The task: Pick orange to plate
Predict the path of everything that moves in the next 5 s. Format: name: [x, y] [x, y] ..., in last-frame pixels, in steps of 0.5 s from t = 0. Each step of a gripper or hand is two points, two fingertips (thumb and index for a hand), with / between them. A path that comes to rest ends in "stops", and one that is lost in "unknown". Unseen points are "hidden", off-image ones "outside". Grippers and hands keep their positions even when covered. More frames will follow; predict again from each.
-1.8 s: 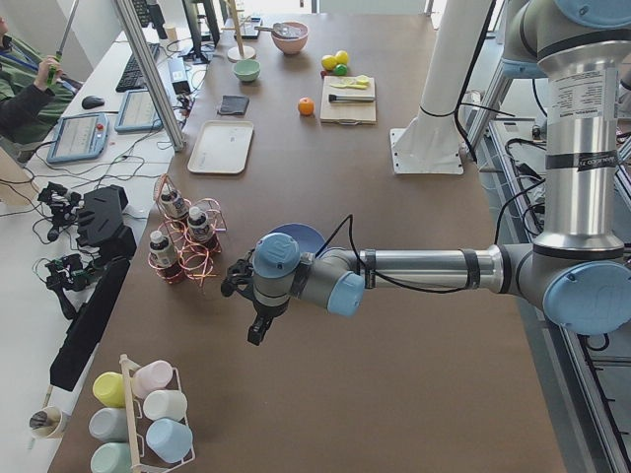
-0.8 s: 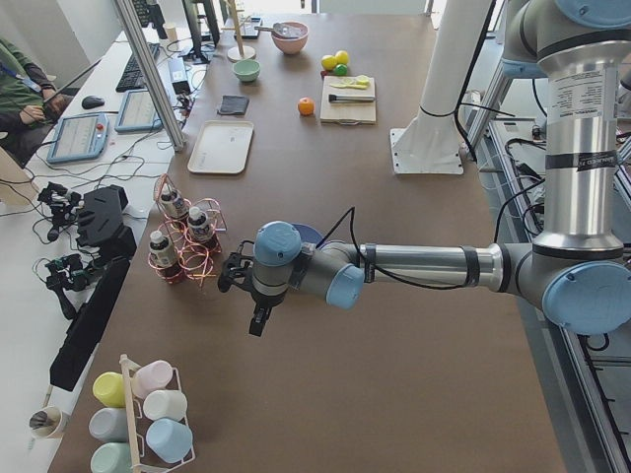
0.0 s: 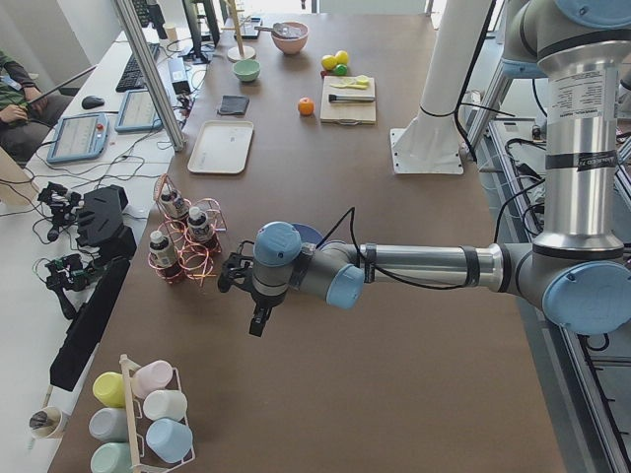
green-handled reacher stick: [57, 88] [52, 94] [47, 100] [43, 105] [45, 113] [51, 121] [53, 118] [54, 114] [52, 111] stops
person's left-side hand: [24, 109]/[28, 116] [22, 112]/[26, 119] [21, 115]/[25, 122] [11, 127]/[15, 133] [10, 131]/[14, 137] [15, 129]/[20, 135] stops
person's right-side hand: [40, 99]/[43, 106] [44, 97]/[47, 105] [48, 95]/[51, 103] [54, 96]/[58, 103] [59, 97]/[62, 105] [63, 98]/[66, 106] [65, 97]/[67, 105] [66, 96]/[69, 103] [61, 96]/[63, 102] [57, 96]/[59, 103] [57, 96]/[58, 104]
robot's left gripper: [258, 328]/[270, 296] [259, 329]/[271, 297] [260, 330]/[272, 298] [260, 330]/[272, 298] [260, 330]/[272, 298] [260, 323]/[272, 291] [255, 312]/[269, 281] [252, 308]/[266, 277] [260, 298]/[270, 268] [274, 291]/[281, 264] [283, 288]/[290, 262]
robot's right gripper: [304, 11]/[305, 3] [304, 11]/[304, 3] [304, 11]/[304, 3] [303, 11]/[304, 3] [303, 10]/[304, 3] [303, 10]/[303, 3] [303, 10]/[303, 3] [302, 10]/[303, 3] [297, 20]/[300, 13] [295, 28]/[298, 21] [295, 30]/[298, 24]

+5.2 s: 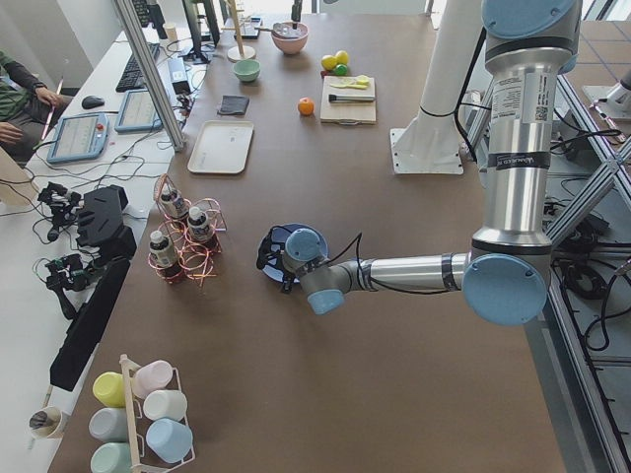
blue plate: [293, 253] [290, 236] [287, 219] [286, 193] [288, 163] [297, 145] [305, 143] [312, 143] stops
robot's left gripper: [284, 287]/[291, 262] [286, 276]/[288, 271] [285, 261]/[285, 260] [274, 226]/[274, 225] [282, 196]/[282, 195] [297, 171]/[297, 170] [314, 158]/[314, 157] [315, 162]/[315, 161] [309, 162]/[308, 152] [303, 163]/[300, 143] [302, 163]/[299, 142]
robot's right gripper: [295, 30]/[298, 24] [295, 30]/[298, 24] [294, 30]/[297, 24] [292, 38]/[295, 31] [290, 53]/[293, 46] [294, 73]/[298, 65] [300, 89]/[303, 80] [304, 93]/[307, 84] [306, 97]/[309, 87] [307, 103]/[309, 93] [305, 110]/[307, 98]

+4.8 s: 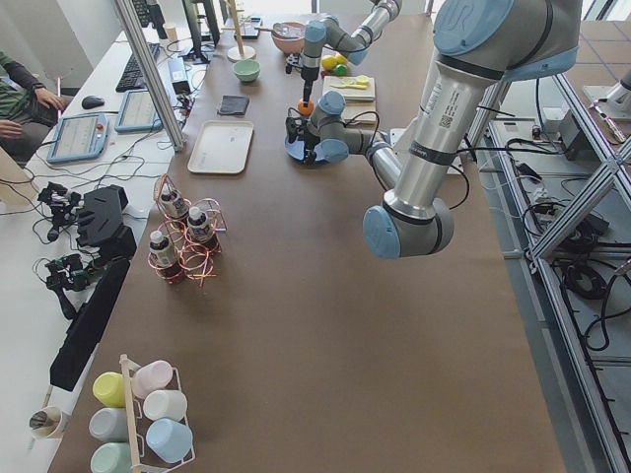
orange: [306, 106] [305, 104] [304, 103] [305, 104] [307, 111] [313, 128] [313, 137] [313, 140] stops
green-handled reacher stick: [55, 112] [55, 112] [55, 112] [55, 112] [55, 112] [55, 112] [55, 112] [55, 113] [54, 111] [51, 93] [57, 86]
person's right-side hand: [60, 100]/[63, 108] [61, 99]/[64, 108] [62, 99]/[65, 107] [62, 99]/[66, 106] [62, 99]/[66, 106] [62, 99]/[66, 106] [62, 99]/[66, 106] [61, 98]/[63, 105] [59, 96]/[60, 102] [61, 88]/[66, 94] [58, 82]/[63, 87]
robot's left gripper: [302, 163]/[300, 142] [301, 163]/[298, 142] [295, 164]/[294, 143] [275, 179]/[280, 160] [258, 210]/[266, 191] [262, 240]/[268, 218] [261, 247]/[267, 224] [260, 250]/[265, 227] [262, 258]/[269, 235] [259, 290]/[270, 264] [264, 321]/[277, 292]
robot's right gripper: [305, 107]/[307, 96] [306, 112]/[308, 100] [307, 113]/[309, 104] [305, 110]/[306, 101] [312, 123]/[313, 114] [316, 138]/[317, 127] [315, 145]/[316, 135] [313, 149]/[315, 136] [309, 119]/[312, 107] [301, 71]/[302, 59] [301, 28]/[299, 18]

